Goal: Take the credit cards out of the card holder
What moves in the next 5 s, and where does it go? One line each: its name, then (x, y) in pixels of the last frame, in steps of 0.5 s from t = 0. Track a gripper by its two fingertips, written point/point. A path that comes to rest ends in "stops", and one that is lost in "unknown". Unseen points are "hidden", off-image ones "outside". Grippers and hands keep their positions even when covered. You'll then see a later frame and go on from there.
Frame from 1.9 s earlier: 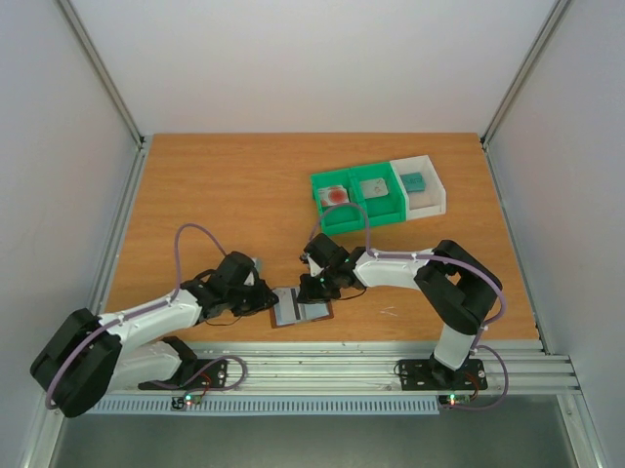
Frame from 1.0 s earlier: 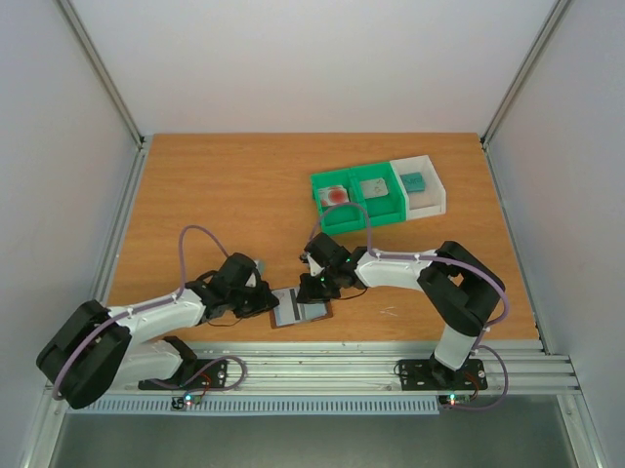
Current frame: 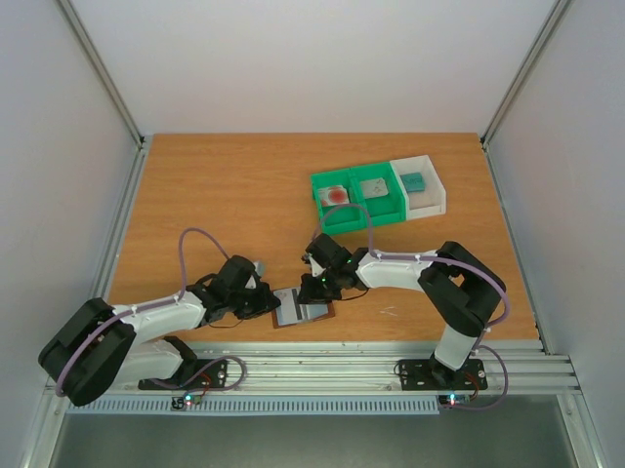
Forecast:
white card with black stripe: (292, 305) (292, 305) (293, 305) (293, 305) (293, 305) (293, 305) (296, 304) (304, 297) (308, 292) (311, 286) (314, 279)
robot's left gripper: (277, 305)/(279, 304) (277, 305)/(278, 305) (278, 305)/(279, 304) (278, 305)/(279, 304) (278, 305)/(279, 304) (278, 305)/(280, 304) (277, 305)/(279, 303) (274, 306)/(278, 304) (268, 298)/(278, 295) (274, 285)/(284, 284) (287, 283)/(297, 286)
robot's right gripper: (298, 305)/(301, 303) (298, 305)/(299, 304) (303, 303)/(303, 303) (301, 301)/(303, 300) (299, 303)/(301, 302) (299, 301)/(299, 301) (305, 299)/(305, 299) (311, 293)/(311, 293) (315, 291)/(315, 291) (318, 272)/(318, 272) (324, 267)/(324, 267)

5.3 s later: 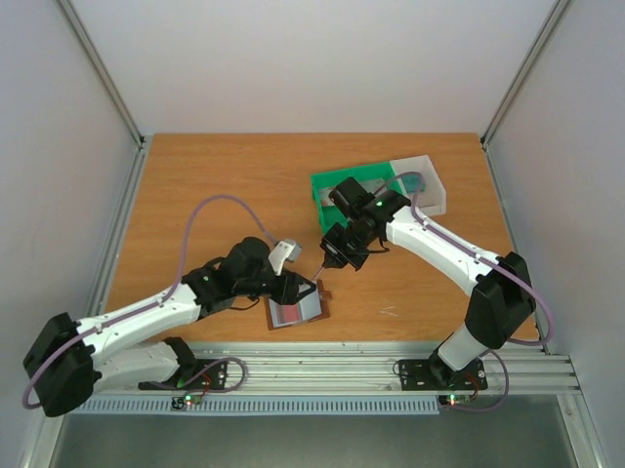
white card with black stripe: (315, 276) (316, 273) (317, 277) (314, 280) (314, 272) (315, 271) (316, 270) (319, 267) (332, 245) (355, 216) (376, 190)
robot's left gripper: (302, 282)/(313, 288) (303, 282)/(306, 283) (304, 284)/(304, 284) (302, 293)/(302, 293) (301, 283)/(301, 283) (302, 282)/(302, 282) (301, 282)/(301, 282) (295, 282)/(304, 282) (278, 292)/(299, 292) (261, 301)/(288, 301) (260, 306)/(288, 304)
robot's right gripper: (323, 268)/(323, 268) (322, 267)/(322, 267) (320, 267)/(321, 268) (328, 262)/(342, 263) (330, 271)/(341, 267) (331, 266)/(340, 262) (331, 267)/(332, 267) (332, 265)/(332, 265) (345, 244)/(345, 244) (359, 204)/(359, 204) (384, 179)/(384, 179)

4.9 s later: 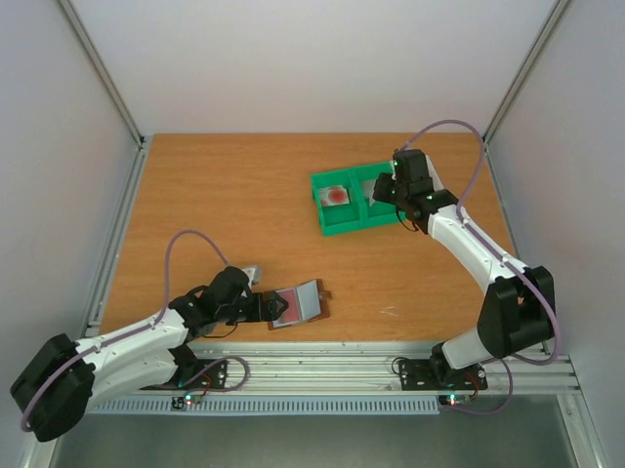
brown card holder: (298, 304) (302, 304) (302, 304) (302, 304) (302, 304) (305, 305) (313, 306) stops
red and white card: (287, 307) (292, 304) (292, 304) (292, 304) (292, 304) (295, 305) (303, 306) stops
robot's left gripper: (258, 308)/(286, 307) (269, 298)/(296, 297) (263, 287)/(292, 286) (254, 289)/(286, 287) (252, 287)/(285, 284) (265, 292)/(294, 288) (281, 300)/(302, 296) (287, 302)/(304, 297) (285, 301)/(301, 297) (279, 304)/(296, 299) (280, 305)/(296, 299)
robot's right gripper: (381, 184)/(381, 184) (389, 176)/(389, 176) (379, 172)/(379, 172) (380, 175)/(380, 175) (377, 174)/(379, 174) (374, 174)/(383, 176) (373, 183)/(382, 186) (354, 217)/(363, 220) (319, 264)/(325, 264) (310, 293)/(315, 293) (310, 301)/(313, 301)

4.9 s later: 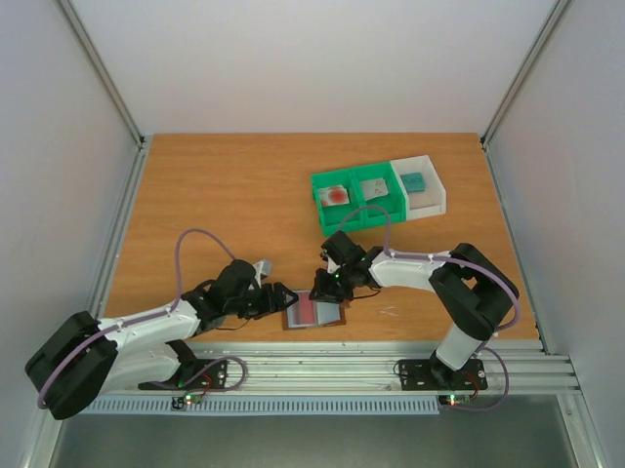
brown card holder: (313, 309) (309, 312) (308, 312) (308, 312) (308, 312) (307, 312) (304, 312) (301, 311) (301, 312) (303, 314) (305, 315)
robot's left gripper: (280, 305)/(296, 299) (281, 301)/(296, 294) (280, 304)/(296, 297) (282, 302)/(298, 295) (283, 305)/(298, 298) (291, 303)/(295, 301) (292, 302)/(292, 302) (286, 302)/(289, 302) (307, 303)/(311, 301) (308, 303)/(314, 301) (308, 303)/(316, 300)
robot's right gripper: (310, 301)/(314, 300) (305, 301)/(306, 301) (304, 301)/(305, 301) (304, 301)/(305, 301) (304, 301)/(305, 301) (305, 302)/(307, 302) (319, 299)/(326, 296) (324, 308)/(329, 306) (322, 307)/(327, 305) (331, 302)/(337, 299) (333, 298)/(339, 295)

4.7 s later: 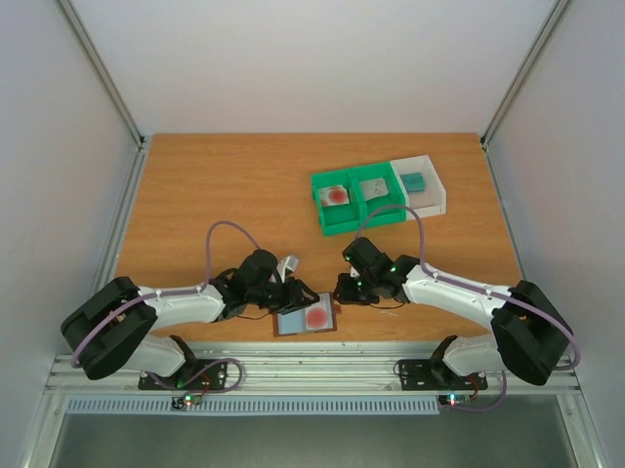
red and white card: (315, 312) (315, 312) (315, 312) (315, 312) (313, 312) (311, 310) (296, 299) (282, 288) (275, 274) (280, 268) (288, 272)
robot's left gripper: (310, 303)/(318, 300) (303, 302)/(311, 299) (299, 307)/(308, 303) (299, 308)/(307, 305) (306, 307)/(306, 307) (303, 304)/(303, 304) (291, 298)/(291, 298) (270, 284)/(270, 284) (261, 271)/(261, 271) (268, 261)/(268, 261) (268, 269)/(273, 264)
robot's right gripper: (333, 301)/(340, 298) (330, 298)/(334, 297) (319, 303)/(323, 301) (321, 310)/(324, 309) (321, 310)/(323, 309) (320, 310)/(323, 309) (321, 309)/(323, 308) (317, 291)/(322, 289) (302, 277)/(312, 275) (286, 272)/(294, 272) (295, 277)/(295, 277)

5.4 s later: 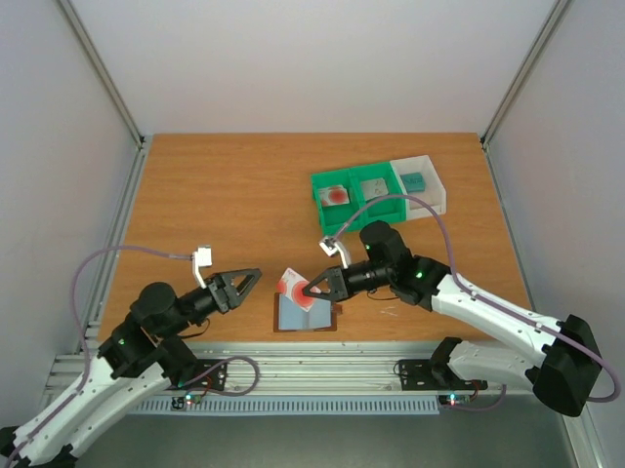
red and white card: (297, 290) (298, 302) (301, 301) (304, 294) (303, 270) (298, 265) (296, 263) (298, 264) (314, 252) (340, 224) (352, 208)
robot's left gripper: (252, 272)/(260, 273) (272, 290)/(280, 294) (290, 295)/(290, 295) (289, 283)/(289, 283) (285, 263)/(285, 263) (280, 260)/(280, 260) (278, 259)/(278, 259) (277, 259)/(277, 259) (265, 273)/(279, 267) (254, 289)/(280, 285) (248, 295)/(276, 293)
robot's right gripper: (305, 296)/(305, 296) (306, 307)/(306, 307) (311, 312)/(311, 311) (308, 300)/(311, 288) (308, 284)/(313, 276) (308, 281)/(311, 278) (310, 276)/(312, 275) (314, 272)/(314, 272) (324, 268)/(324, 268) (355, 225)/(355, 225) (350, 203)/(350, 203)

